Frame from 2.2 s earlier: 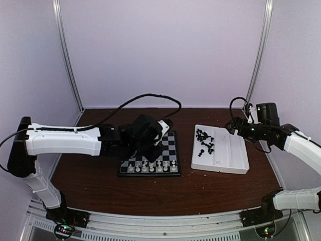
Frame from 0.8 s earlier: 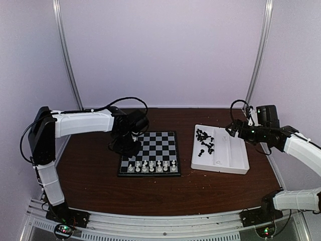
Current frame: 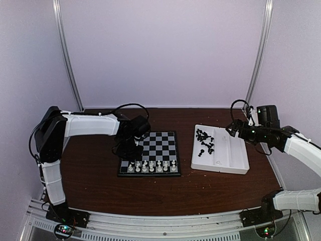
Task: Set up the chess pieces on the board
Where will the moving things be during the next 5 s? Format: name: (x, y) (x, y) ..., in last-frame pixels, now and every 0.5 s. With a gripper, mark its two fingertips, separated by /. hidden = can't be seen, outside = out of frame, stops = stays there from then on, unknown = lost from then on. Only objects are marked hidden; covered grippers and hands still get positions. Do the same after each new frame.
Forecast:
robot's left gripper: (132, 161)/(133, 161) (131, 162)/(134, 162) (131, 162)/(133, 163) (131, 162)/(132, 163) (130, 162)/(133, 163) (130, 158)/(134, 159) (130, 145)/(133, 146) (130, 141)/(134, 142) (129, 137)/(133, 138) (132, 130)/(137, 131) (129, 129)/(140, 133)
robot's right gripper: (226, 128)/(241, 135) (226, 129)/(241, 135) (227, 129)/(241, 135) (227, 128)/(241, 136) (226, 128)/(241, 136) (227, 128)/(241, 136) (228, 136)/(237, 140) (225, 134)/(233, 136) (223, 134)/(230, 135) (223, 133)/(229, 133) (222, 134)/(227, 134)

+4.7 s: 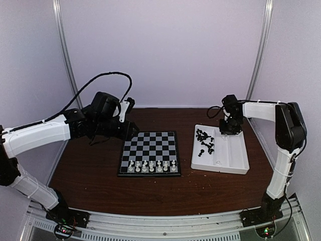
white rook: (225, 138) (225, 138) (225, 138) (225, 138) (224, 138) (224, 138) (223, 136) (217, 137) (208, 139) (203, 139) (201, 139)
robot's left gripper: (132, 129)/(139, 131) (128, 129)/(144, 135) (127, 127)/(143, 133) (127, 127)/(143, 133) (127, 127)/(143, 134) (127, 127)/(143, 134) (129, 127)/(145, 134) (151, 133)/(166, 141) (179, 134)/(191, 145) (190, 133)/(198, 144) (194, 136)/(201, 147)
robot's right gripper: (222, 133)/(228, 134) (222, 133)/(227, 134) (222, 138)/(227, 138) (222, 138)/(225, 138) (222, 138)/(226, 138) (222, 138)/(224, 138) (220, 135)/(223, 136) (216, 136)/(218, 137) (207, 137)/(209, 139) (202, 136)/(203, 139) (200, 135)/(201, 138)

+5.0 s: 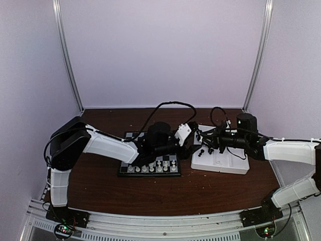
white rook: (201, 139) (200, 139) (200, 138) (201, 139) (202, 140) (203, 140) (186, 136) hidden hidden (122, 168) (123, 169)
robot's left gripper: (194, 136)/(201, 147) (197, 137)/(202, 144) (199, 138)/(202, 143) (198, 139)/(203, 146) (201, 140)/(202, 142) (201, 142)/(201, 143) (181, 136)/(182, 138) (133, 142)/(135, 142) (117, 160)/(118, 160) (121, 168)/(123, 168) (123, 169)/(125, 169)
robot's right gripper: (200, 134)/(201, 138) (200, 135)/(200, 138) (200, 134)/(201, 137) (201, 136)/(201, 139) (202, 136)/(202, 142) (208, 132)/(211, 145) (218, 124)/(226, 134) (221, 127)/(230, 136) (220, 129)/(229, 138) (220, 132)/(229, 140) (221, 133)/(230, 142)

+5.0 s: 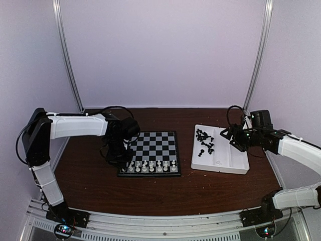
robot's left gripper: (123, 169)/(125, 169) (123, 169)/(125, 169) (123, 169)/(125, 169) (122, 169)/(126, 169) (123, 169)/(125, 169) (123, 169)/(125, 169) (122, 167)/(127, 167) (116, 159)/(123, 159) (112, 141)/(121, 140) (110, 131)/(119, 130) (108, 128)/(117, 128)
robot's right gripper: (221, 133)/(230, 142) (221, 133)/(230, 142) (222, 133)/(230, 141) (222, 133)/(230, 141) (222, 133)/(230, 141) (222, 133)/(230, 141) (223, 132)/(231, 140) (225, 135)/(234, 143) (229, 151)/(238, 154) (223, 156)/(229, 157) (218, 161)/(224, 161)

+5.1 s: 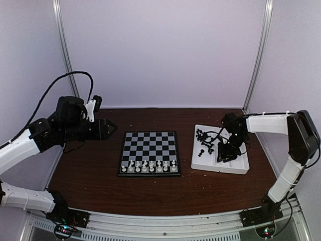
white pawn: (218, 163) (218, 163) (223, 156) (216, 147) (210, 138) (206, 132) (206, 130) (206, 127) (203, 125) (194, 123) (193, 119)
robot's left gripper: (108, 128)/(117, 127) (108, 128)/(118, 128) (110, 128)/(119, 128) (116, 131)/(125, 131) (123, 134)/(131, 134) (137, 127)/(145, 128) (153, 122)/(162, 125) (171, 128)/(178, 133) (186, 126)/(192, 133) (188, 122)/(194, 129) (188, 123)/(194, 129)
robot's right gripper: (218, 161)/(223, 161) (216, 162)/(218, 162) (221, 154)/(223, 154) (213, 134)/(215, 134) (208, 133)/(210, 133) (206, 131)/(208, 132) (207, 129)/(209, 129) (206, 123)/(206, 124) (201, 122)/(202, 123) (195, 118)/(196, 120) (193, 116)/(194, 117)

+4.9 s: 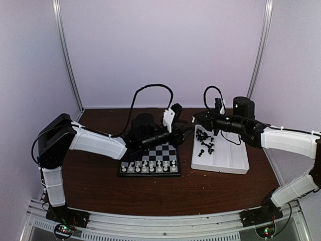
white pawn: (194, 119) (193, 119) (192, 121) (192, 121) (192, 119) (190, 120) (156, 122) (127, 147) (126, 156) (125, 160) (125, 162)
robot's left gripper: (188, 123)/(194, 129) (188, 123)/(193, 128) (189, 122)/(193, 125) (190, 120)/(194, 124) (191, 121)/(192, 122) (189, 124)/(189, 124) (154, 128)/(154, 128) (124, 151)/(125, 151) (124, 159)/(125, 159) (123, 163)/(123, 162) (123, 165)/(123, 165)
robot's right gripper: (194, 116)/(194, 118) (193, 116)/(193, 117) (191, 119)/(192, 121) (192, 118)/(192, 120) (192, 116)/(192, 118) (191, 115)/(193, 122) (201, 117)/(206, 126) (200, 122)/(206, 130) (204, 121)/(209, 130) stops

